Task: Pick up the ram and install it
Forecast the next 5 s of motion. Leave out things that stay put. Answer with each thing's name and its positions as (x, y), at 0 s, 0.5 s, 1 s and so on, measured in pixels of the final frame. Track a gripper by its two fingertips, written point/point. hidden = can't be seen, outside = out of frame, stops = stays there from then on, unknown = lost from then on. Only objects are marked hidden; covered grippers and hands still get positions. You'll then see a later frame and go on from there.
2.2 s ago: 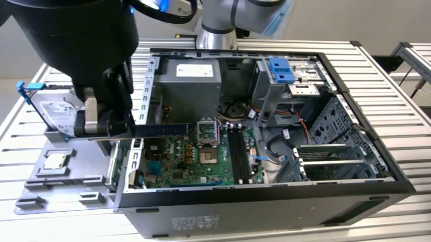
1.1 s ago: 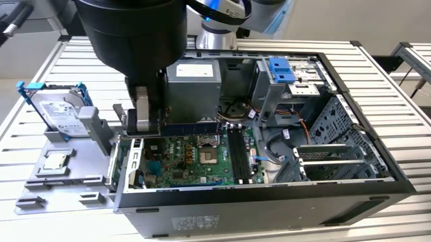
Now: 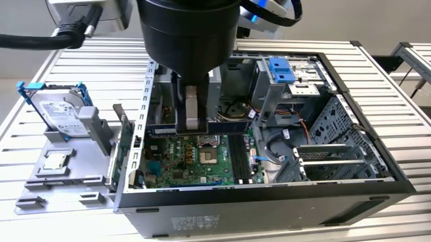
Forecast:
blue RAM stick: (198, 128) (211, 128) (224, 128) (237, 127) (249, 127) (260, 127) (271, 126) (282, 126) (291, 126) (299, 125) (299, 125)
gripper: (190, 129)/(190, 129) (203, 129)/(203, 129) (216, 128)/(216, 128) (228, 128)/(228, 128) (239, 127)/(239, 127) (250, 127)/(250, 127) (260, 127)/(260, 127) (270, 126)/(270, 126) (278, 126)/(278, 126) (284, 126)/(284, 126) (284, 126)/(284, 126)

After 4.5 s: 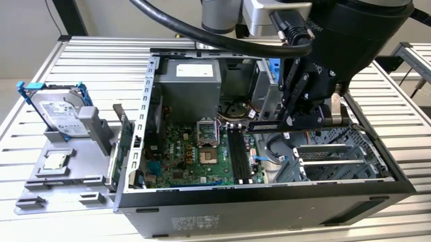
blue RAM stick: (299, 125) (299, 125) (298, 122) (293, 114) (288, 106) (282, 98) (278, 90) (276, 83) (273, 75) (270, 68) (270, 68)
gripper: (284, 126)/(284, 126) (284, 126)/(284, 126) (284, 125)/(284, 125) (281, 117)/(281, 117) (277, 107)/(277, 107) (273, 97)/(273, 97) (270, 87)/(270, 87) (267, 78)/(267, 78) (264, 71)/(264, 71) (262, 67)/(262, 67) (262, 66)/(262, 66)

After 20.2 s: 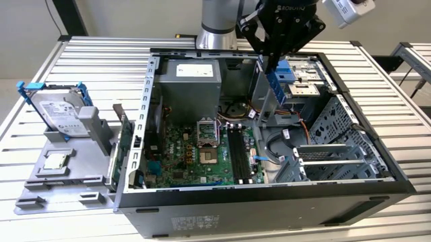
blue RAM stick: (271, 77) (270, 80) (270, 82) (269, 83) (270, 86) (270, 89) (270, 92) stops
gripper: (268, 70)/(268, 70) (267, 72)/(267, 72) (267, 74)/(267, 74) (266, 76)/(266, 76) (266, 78)/(266, 78) (265, 80)/(265, 80) (267, 84)/(267, 84) (268, 87)/(268, 87) stops

